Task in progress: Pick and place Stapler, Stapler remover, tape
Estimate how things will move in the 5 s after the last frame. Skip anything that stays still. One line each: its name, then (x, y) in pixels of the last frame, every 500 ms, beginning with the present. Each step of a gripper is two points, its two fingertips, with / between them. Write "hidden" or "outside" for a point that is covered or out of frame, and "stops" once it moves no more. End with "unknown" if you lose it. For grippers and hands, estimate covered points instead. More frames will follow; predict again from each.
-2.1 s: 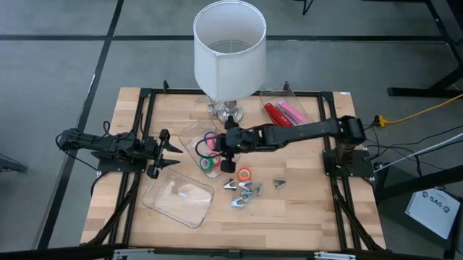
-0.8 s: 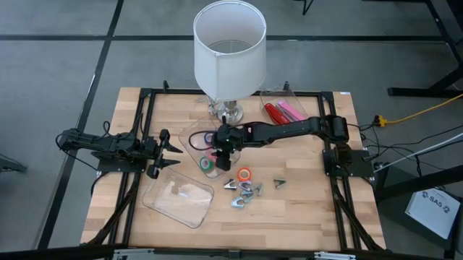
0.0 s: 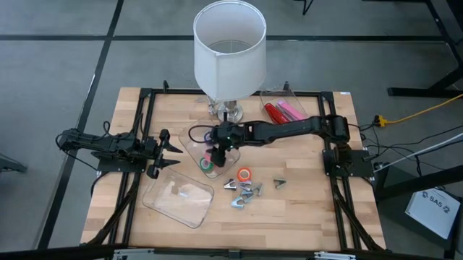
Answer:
robot's right gripper: (207, 151)/(210, 143) (223, 159)/(225, 150) (240, 164)/(242, 153) (244, 165)/(246, 155) (255, 168)/(256, 158) (263, 169)/(265, 160) (261, 174)/(262, 164) (250, 186)/(247, 176) (236, 181)/(237, 173) (239, 185)/(240, 179) (242, 182)/(244, 176)

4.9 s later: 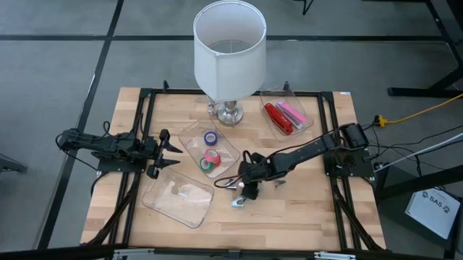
orange tape roll: hidden hidden hidden hidden hidden (203, 144) hidden hidden hidden hidden (221, 152)
robot's right gripper: (243, 181)/(245, 175) (241, 182)/(242, 177) (244, 179)/(244, 178) (237, 180)/(238, 179) (211, 176)/(211, 174) (198, 157)/(199, 155) (211, 146)/(211, 145) (212, 147)/(213, 142) (211, 163)/(213, 155) (206, 183)/(207, 173) (208, 201)/(207, 191)

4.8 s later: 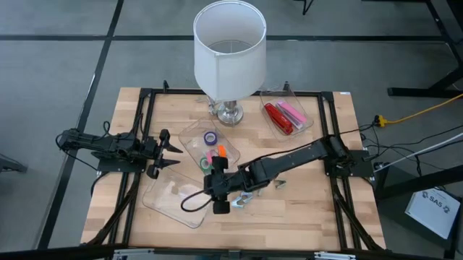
light blue staple remover: (237, 202) hidden hidden hidden hidden hidden hidden hidden (224, 207) (211, 206) (205, 202)
light blue staple remover: (247, 196) hidden hidden hidden hidden hidden hidden hidden hidden (211, 199) (212, 195)
robot's right gripper: (205, 192)/(205, 182) (222, 214)/(220, 203) (224, 217)/(223, 206) (223, 222)/(222, 212) (232, 217)/(230, 208) (240, 214)/(238, 205) (240, 210)/(239, 206) (236, 214)/(236, 214) (233, 212)/(233, 212) (214, 212)/(214, 212) (217, 199)/(217, 199)

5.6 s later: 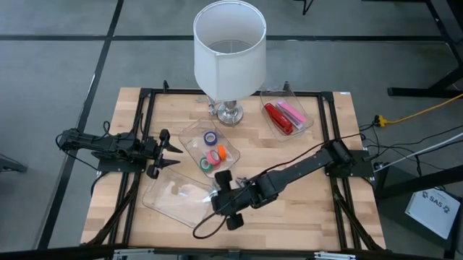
light blue staple remover: (208, 196) (195, 204) hidden hidden (206, 196) stops
black and silver staple remover: (230, 185) (230, 185) hidden hidden hidden hidden hidden hidden hidden hidden (207, 192)
robot's right gripper: (214, 200)/(214, 200) (200, 208)/(200, 208) (198, 201)/(197, 197) (209, 201)/(207, 194) (238, 203)/(236, 196) (237, 192)/(238, 186) (239, 189)/(241, 183) (241, 186)/(241, 185) (243, 187)/(243, 187) (236, 187)/(236, 187) (213, 196)/(213, 196)

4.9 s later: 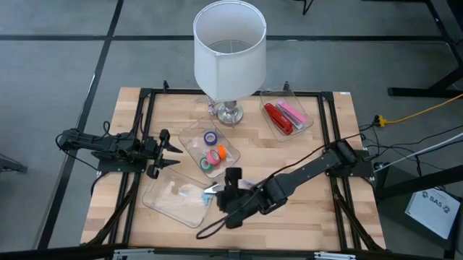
black and silver staple remover: (212, 188) (189, 207) (190, 199) (196, 198) stops
robot's right gripper: (218, 194)/(218, 194) (195, 211)/(195, 211) (194, 204)/(194, 203) (194, 206)/(193, 202) (217, 212)/(216, 208) (226, 205)/(224, 202) (228, 189)/(225, 187) (226, 187)/(221, 180) (223, 185)/(218, 180) (220, 183)/(220, 182) (222, 182)/(222, 182)

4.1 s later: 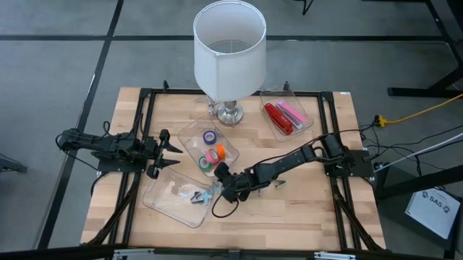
orange tape roll: (221, 151) (220, 148) (220, 146) (220, 143) (219, 140) stops
light blue staple remover: (217, 187) (217, 184) (218, 181) (218, 178) (203, 186) (188, 197) (180, 209) (186, 195) stops
robot's right gripper: (223, 184)/(218, 180) (220, 183)/(220, 182) (223, 180)/(223, 180) (225, 178)/(225, 178) (211, 183)/(211, 183) (194, 198)/(194, 198) (189, 208)/(188, 207) (190, 211)/(187, 204) (190, 211)/(187, 204) (207, 212)/(205, 204) (231, 197)/(232, 189)

